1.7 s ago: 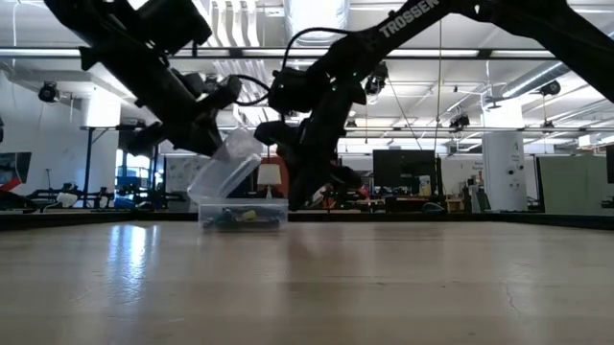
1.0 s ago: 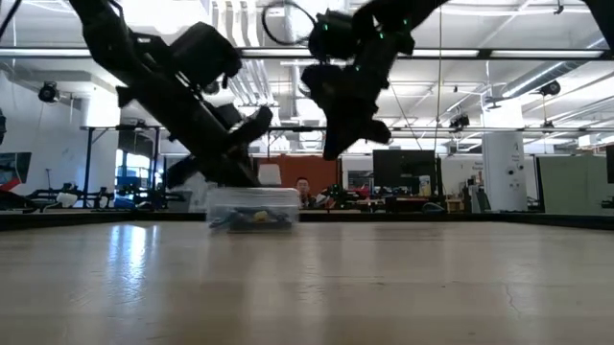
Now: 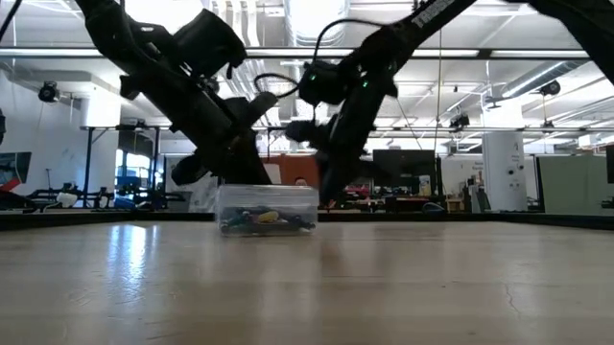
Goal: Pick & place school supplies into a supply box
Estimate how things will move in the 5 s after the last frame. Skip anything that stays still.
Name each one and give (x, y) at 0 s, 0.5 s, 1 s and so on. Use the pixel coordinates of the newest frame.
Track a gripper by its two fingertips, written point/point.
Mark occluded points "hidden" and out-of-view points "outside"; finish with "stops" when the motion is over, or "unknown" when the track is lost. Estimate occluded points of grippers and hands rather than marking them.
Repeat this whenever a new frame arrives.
clear plastic supply box with lid: (267, 210) (256, 210) (246, 210) stops
robot's left gripper: (265, 187)/(265, 187) (231, 19)/(231, 19) (183, 5)/(183, 5) (149, 36)/(149, 36) (148, 58)/(148, 58) (149, 93)/(149, 93) (158, 88)/(158, 88) (158, 88)/(158, 88) (161, 101)/(161, 101) (162, 136)/(162, 136) (158, 164)/(158, 164)
robot's right gripper: (318, 206)/(318, 206) (355, 62)/(355, 62) outside (455, 25)/(455, 25) (479, 54)/(479, 54) (483, 69)/(482, 70) (495, 39)/(495, 39) (499, 37)/(499, 38) (499, 39)/(498, 39) stops

